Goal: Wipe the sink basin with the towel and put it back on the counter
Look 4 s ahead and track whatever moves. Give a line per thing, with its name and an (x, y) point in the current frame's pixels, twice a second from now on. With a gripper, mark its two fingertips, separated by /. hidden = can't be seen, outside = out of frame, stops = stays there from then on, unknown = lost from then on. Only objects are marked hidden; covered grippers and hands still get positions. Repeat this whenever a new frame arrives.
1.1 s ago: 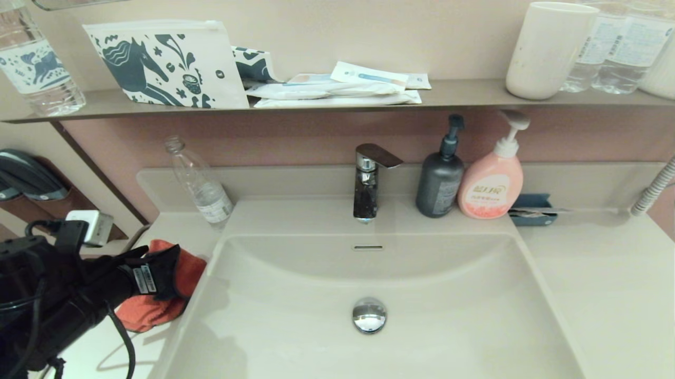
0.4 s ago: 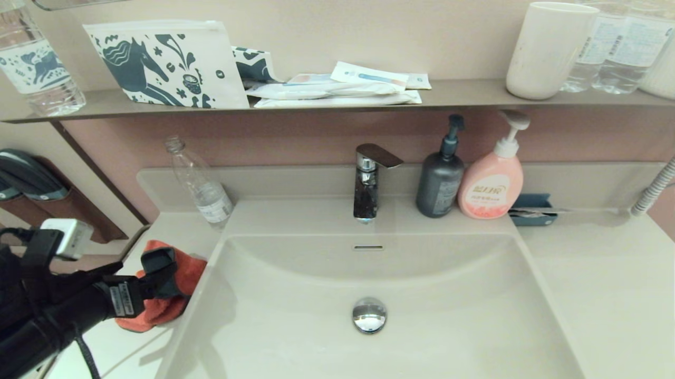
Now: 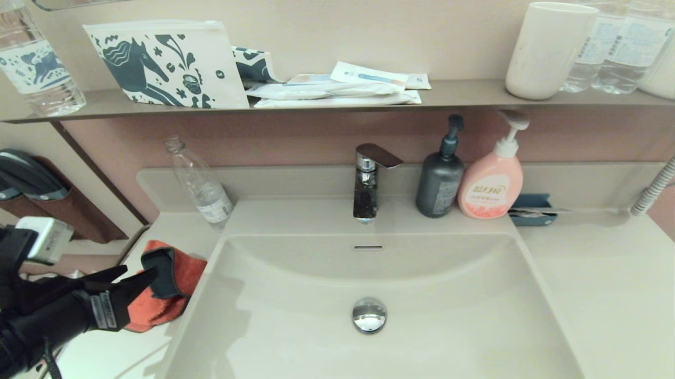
robot's left gripper: (127, 269)/(158, 271) (129, 266)/(130, 266) (68, 327)/(69, 327) outside outside outside stops

